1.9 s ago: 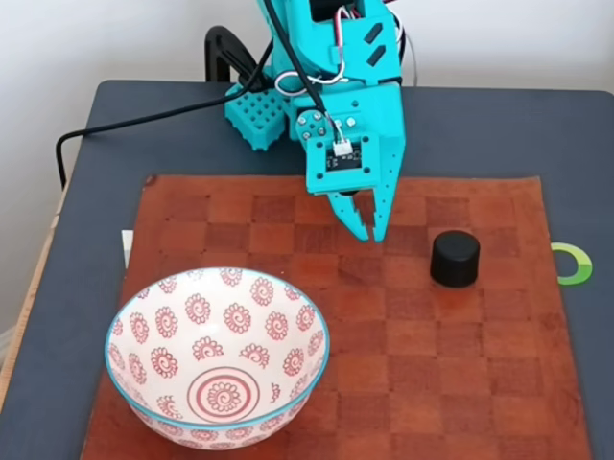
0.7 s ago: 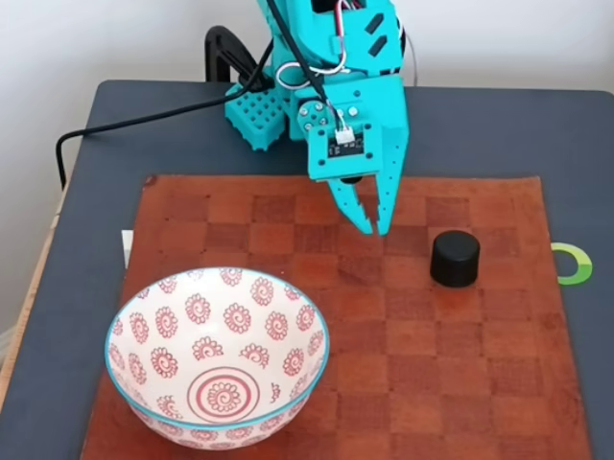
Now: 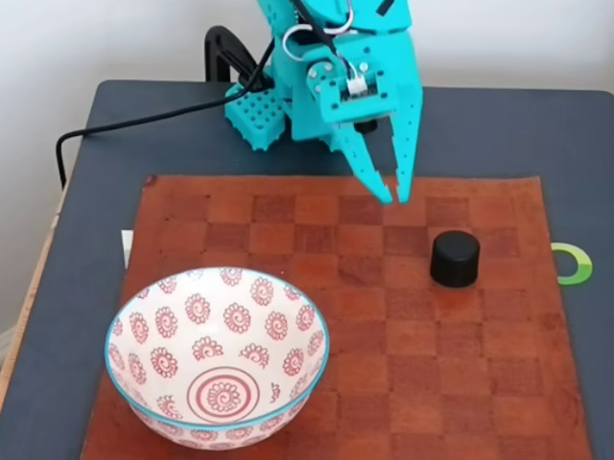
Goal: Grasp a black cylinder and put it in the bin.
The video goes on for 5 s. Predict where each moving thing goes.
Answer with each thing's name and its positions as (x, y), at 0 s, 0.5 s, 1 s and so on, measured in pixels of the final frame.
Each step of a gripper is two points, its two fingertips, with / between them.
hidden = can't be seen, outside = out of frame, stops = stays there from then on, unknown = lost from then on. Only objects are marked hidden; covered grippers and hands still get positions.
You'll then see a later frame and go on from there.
black cylinder: (455, 259) (455, 259) (455, 259) (455, 259) (455, 259) (455, 259) (455, 259) (455, 259) (455, 259) (457, 257) (466, 251)
gripper: (400, 200)/(400, 200) (396, 140)/(396, 140) (411, 134)/(411, 134) (457, 173)/(431, 177) (495, 215)/(431, 228) (498, 238)/(431, 250) (492, 252)/(430, 262) (490, 254)/(438, 262) (484, 257)/(433, 265) (482, 258)/(446, 263) (490, 252)/(457, 256)

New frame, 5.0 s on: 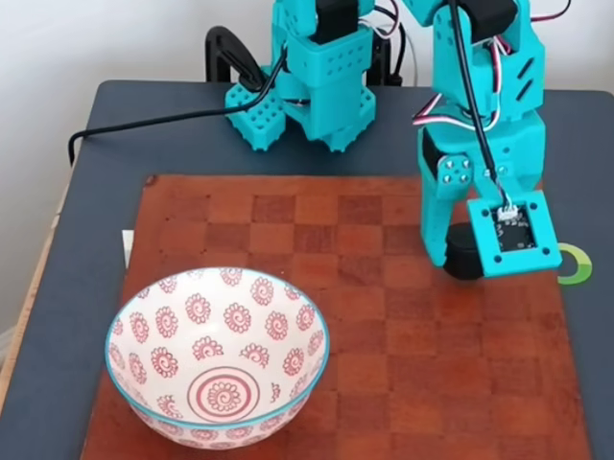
black cylinder: (466, 251) (432, 217) (346, 216) (256, 260) (227, 338) (220, 378) (217, 394) stops
gripper: (490, 252)/(457, 256) (471, 207)/(435, 210) (377, 219)/(340, 221) (286, 283)/(247, 281) (266, 351)/(227, 349) (264, 357)/(207, 355) (269, 304)/(257, 303) (319, 239)/(319, 239) (374, 158)/(374, 158) (428, 157)/(428, 157) (420, 200)/(420, 200)

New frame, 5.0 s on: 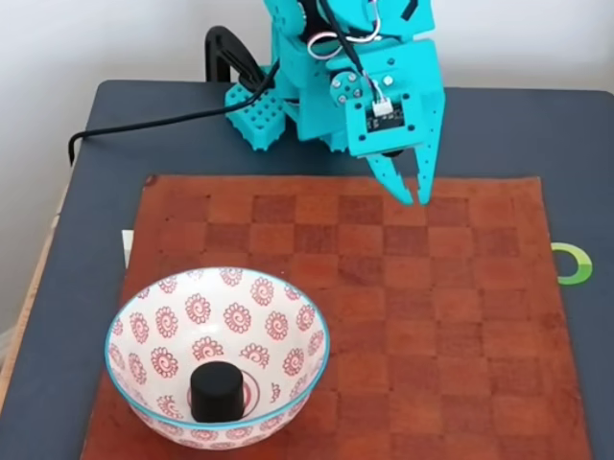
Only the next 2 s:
gripper: (420, 200)/(420, 200) (406, 220)/(406, 220) (391, 226)/(391, 226) (371, 231)/(371, 231) (369, 231)/(369, 231)

